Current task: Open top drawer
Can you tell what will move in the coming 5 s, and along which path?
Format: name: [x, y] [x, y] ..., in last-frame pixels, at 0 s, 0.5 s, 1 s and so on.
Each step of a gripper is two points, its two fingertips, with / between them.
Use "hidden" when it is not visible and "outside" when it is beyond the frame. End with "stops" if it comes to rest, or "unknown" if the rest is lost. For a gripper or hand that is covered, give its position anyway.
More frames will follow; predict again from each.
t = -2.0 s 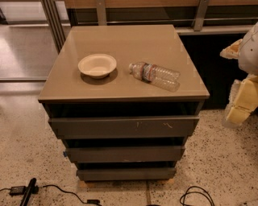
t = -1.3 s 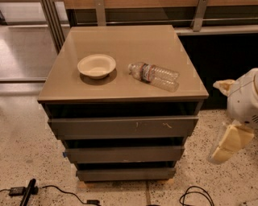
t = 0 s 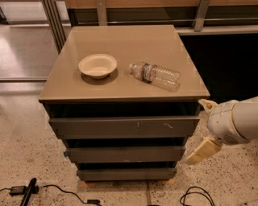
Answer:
robot gripper: [199, 101]/[187, 162] [190, 99]/[178, 158] [186, 102]/[176, 157] [183, 104]/[174, 157] [177, 106]/[168, 157] [170, 108]/[162, 157] [167, 109]/[159, 155] [165, 109]/[156, 149] [163, 111]/[154, 139] [160, 119]/[157, 130] [160, 121]/[158, 131]

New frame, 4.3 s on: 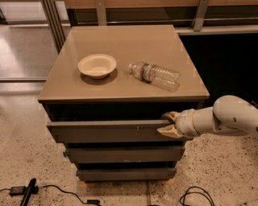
gray top drawer: [124, 126] [124, 127] [124, 130] [123, 132] [124, 132] [124, 132] [124, 132] [124, 132] [124, 132] [124, 135] [123, 137]
robot gripper: [161, 117]/[157, 130] [160, 121]/[158, 131] [160, 127]/[159, 136] [161, 132]/[159, 141] [161, 132]/[160, 141] [162, 130]/[159, 142] [163, 125]/[158, 144] [166, 119]/[160, 151] [162, 130]/[160, 140] [164, 137]/[164, 144] [163, 145]/[162, 148]

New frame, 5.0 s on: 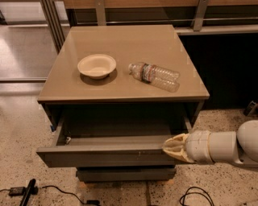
robot gripper: [163, 145]/[162, 148] [175, 158]/[174, 162] [177, 162]/[177, 166] [171, 139]/[168, 153] [166, 104]/[157, 149] [172, 106]/[160, 160] [171, 110]/[160, 163] [170, 118]/[158, 168] [167, 123]/[157, 167] [164, 131]/[156, 165] [161, 145]/[157, 161]

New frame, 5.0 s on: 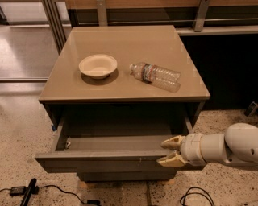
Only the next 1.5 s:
robot gripper: [161, 145]/[157, 161] [162, 151]/[158, 163] [163, 155]/[158, 167] [164, 156]/[159, 168]

